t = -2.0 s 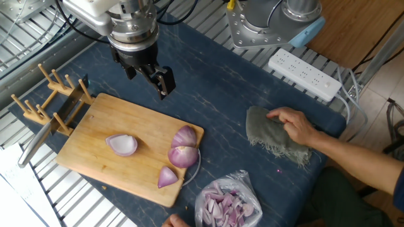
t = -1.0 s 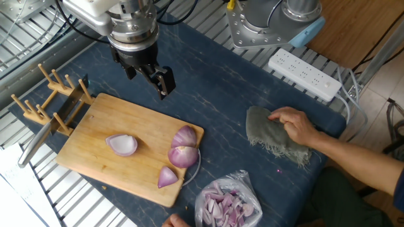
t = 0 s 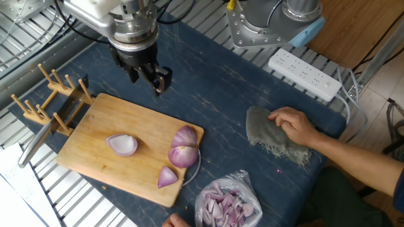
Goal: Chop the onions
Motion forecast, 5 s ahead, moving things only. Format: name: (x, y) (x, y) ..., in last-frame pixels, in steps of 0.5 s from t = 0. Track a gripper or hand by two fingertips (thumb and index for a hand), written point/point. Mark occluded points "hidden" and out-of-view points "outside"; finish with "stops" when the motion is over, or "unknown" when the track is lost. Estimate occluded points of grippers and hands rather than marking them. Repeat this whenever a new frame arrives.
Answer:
gripper: (137, 84)/(136, 84) (132, 86)/(131, 86) (141, 88)/(141, 87) (136, 80)/(136, 80) (129, 80)/(129, 79) (125, 74)/(124, 74) (123, 72)/(123, 72) (119, 71)/(118, 70) (106, 80)/(98, 76) (94, 91)/(80, 84) (86, 97)/(72, 91)

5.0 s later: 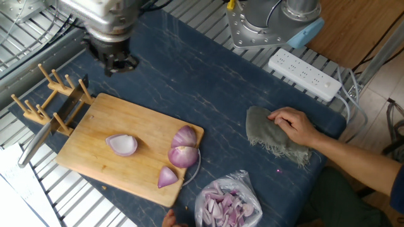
hand on the left: (172, 210)/(167, 220) (172, 220)/(171, 215) stops
gripper: (114, 74)/(111, 72) (101, 86)/(86, 80) (89, 95)/(75, 88) (85, 98)/(73, 93) (93, 98)/(81, 92) (95, 96)/(82, 90) (83, 99)/(70, 93) (71, 108)/(57, 103) (71, 109)/(59, 105) stops

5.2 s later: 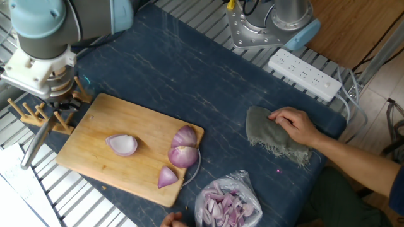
steel kitchen knife: (54, 116) (51, 109) (56, 100) (75, 95) (92, 105) (99, 124) (106, 137) (112, 144) (112, 146) (110, 146) (109, 146)
gripper: (60, 112)/(59, 112) (57, 103)/(57, 103) (61, 91)/(60, 91) (79, 76)/(79, 75) (102, 92)/(102, 92) (108, 114)/(108, 114) (115, 127)/(115, 127) (122, 135)/(121, 135) (122, 138)/(122, 138) (119, 138)/(118, 138) (117, 138)/(117, 138)

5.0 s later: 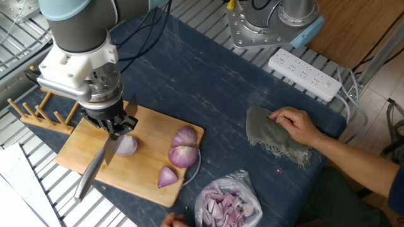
steel kitchen knife: (109, 146) (111, 145) (113, 143) (115, 142) (116, 142) (116, 144) (117, 145) (117, 146) (108, 152) (105, 151) (102, 143)
red onion piece with white interior: (122, 145) (122, 145) (122, 145) (122, 145) (122, 145) (122, 146) (123, 146) (123, 146) (116, 153) stops
hand on the left: (174, 221)/(173, 214) (178, 221)/(179, 218) (183, 220)/(187, 223) (188, 216)/(192, 223) (190, 214)/(193, 221) stops
gripper: (117, 138)/(117, 138) (120, 137)/(119, 137) (122, 135)/(121, 134) (123, 133)/(123, 133) (124, 134)/(123, 133) (123, 135)/(123, 135) (122, 137)/(121, 137) (118, 141)/(118, 140) (115, 143)/(114, 143) (113, 146)/(113, 145) (110, 133)/(110, 133)

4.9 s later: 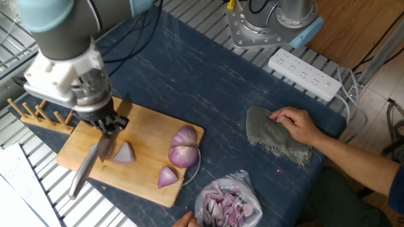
steel kitchen knife: (104, 144) (98, 136) (97, 137) (96, 139) stops
gripper: (111, 136)/(110, 136) (105, 128)/(105, 127) (103, 130)/(103, 130) (103, 131)/(103, 131) (100, 133)/(100, 133) (102, 132)/(101, 132) (101, 132)/(101, 132) (100, 134)/(100, 134) (100, 134)/(100, 134) (101, 132)/(101, 132) (103, 136)/(102, 135)

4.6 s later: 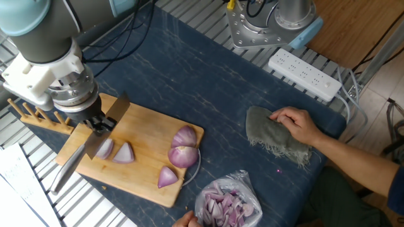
gripper: (101, 133)/(101, 132) (103, 136)/(103, 136) (103, 136)/(103, 136) (99, 135)/(99, 135) (94, 136)/(93, 136) (97, 137)/(97, 136) (103, 137)/(102, 137) (105, 137)/(105, 137) (108, 132)/(108, 132) (104, 131)/(104, 130) (100, 131)/(100, 131)

